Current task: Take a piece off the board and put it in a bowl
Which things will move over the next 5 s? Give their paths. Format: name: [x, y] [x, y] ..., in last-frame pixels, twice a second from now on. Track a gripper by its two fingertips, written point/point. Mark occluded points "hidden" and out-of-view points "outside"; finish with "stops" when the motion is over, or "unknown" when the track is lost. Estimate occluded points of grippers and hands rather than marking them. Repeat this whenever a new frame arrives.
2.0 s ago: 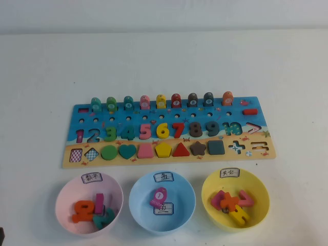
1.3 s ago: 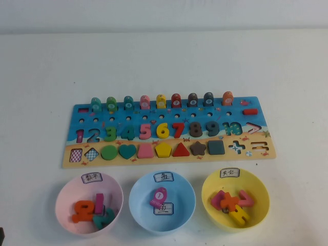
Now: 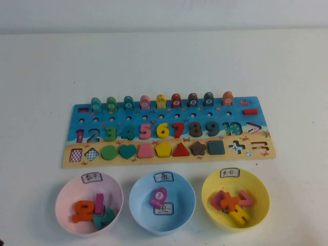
robot's left gripper: outside [23, 145]/[23, 145] [77, 101]/[77, 101] [91, 93]/[91, 93] [98, 95]/[98, 95] [86, 94]/[97, 95] [88, 98]/[102, 100] [84, 99]/[97, 101] [87, 102]/[100, 103] [88, 105]/[100, 106] [92, 105]/[100, 106]

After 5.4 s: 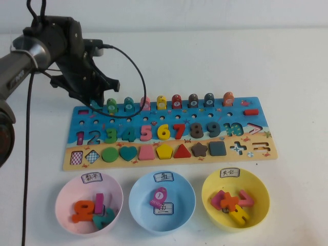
teal fish piece numbered 2: [96, 103] [103, 100] [109, 96] hidden hidden hidden hidden hidden [155, 219] stops
robot's left gripper: [91, 100]/[100, 101] [89, 70]/[98, 70] [108, 83]/[118, 85] [109, 159]/[120, 164] [147, 192]/[156, 199] [152, 200]/[160, 208] [153, 200]/[161, 208] [154, 203]/[162, 212] [154, 206]/[167, 219] [165, 183]/[168, 186] [118, 163]/[118, 163]

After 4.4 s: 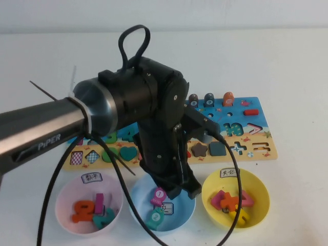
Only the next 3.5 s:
robot's left gripper: [164, 186]/[173, 194] [132, 162]/[132, 163] [89, 188]/[90, 188] [107, 198]/[107, 198] [85, 194]/[85, 194] outside outside outside

